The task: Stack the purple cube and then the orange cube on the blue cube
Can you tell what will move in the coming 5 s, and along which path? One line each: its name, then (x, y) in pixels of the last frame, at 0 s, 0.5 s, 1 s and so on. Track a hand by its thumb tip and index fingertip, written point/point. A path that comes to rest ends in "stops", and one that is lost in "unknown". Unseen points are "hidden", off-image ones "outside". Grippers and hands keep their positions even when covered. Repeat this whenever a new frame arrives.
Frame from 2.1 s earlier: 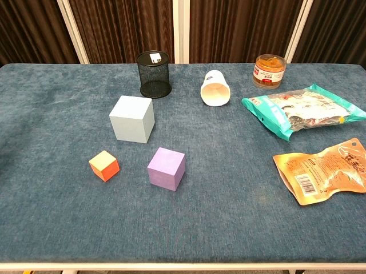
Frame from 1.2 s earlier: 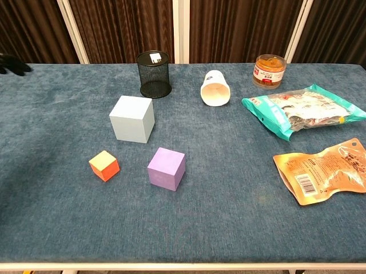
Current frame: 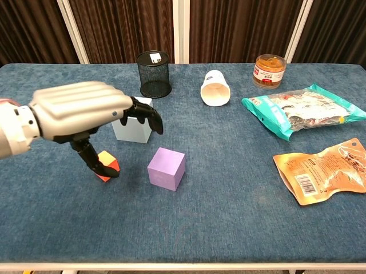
purple cube: (166, 169) (166, 169) (166, 169) (166, 169) (166, 169) (158, 160) (140, 139) (120, 99) (125, 91) (129, 93) (127, 94)
left robot hand: (117, 175)/(161, 133) (128, 175)/(169, 138) (137, 179)/(178, 144) (143, 182)/(179, 151) (149, 182)/(181, 152) (143, 169)/(172, 143) (125, 148)/(154, 119) (106, 107)/(136, 82) (111, 96)/(139, 73) (116, 98)/(143, 76) (115, 99)/(141, 77)

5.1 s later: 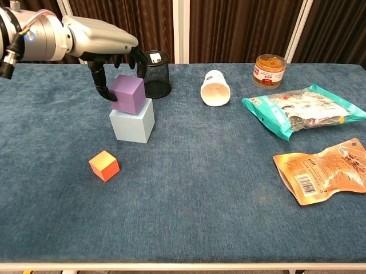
orange cube: (104, 166) (104, 166) (104, 166) (104, 166) (104, 166) (104, 166) (104, 166) (104, 166) (103, 166) (81, 148) (54, 99)
left robot hand: (115, 99)/(141, 78) (117, 101)/(142, 80) (114, 98)/(146, 72) (58, 102)/(97, 70) (17, 127)/(52, 97) (52, 151)/(86, 126) (83, 167)/(117, 145) (88, 171)/(119, 151) (87, 172)/(112, 155) (67, 153)/(88, 137) (39, 104)/(60, 85)

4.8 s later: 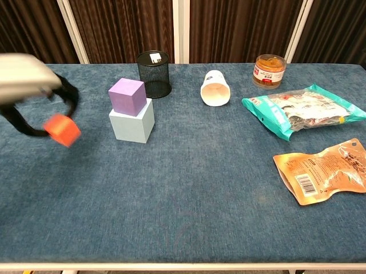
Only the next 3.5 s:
orange cube: (62, 130) (44, 64) (87, 62) (110, 72) (120, 75) (123, 76) stops
left robot hand: (47, 134)/(69, 116) (31, 69)/(50, 50) (75, 66)/(95, 49) (98, 76)/(118, 59) (108, 78)/(127, 61) (112, 80)/(134, 63) (93, 81)/(123, 60) (34, 77)/(76, 44)

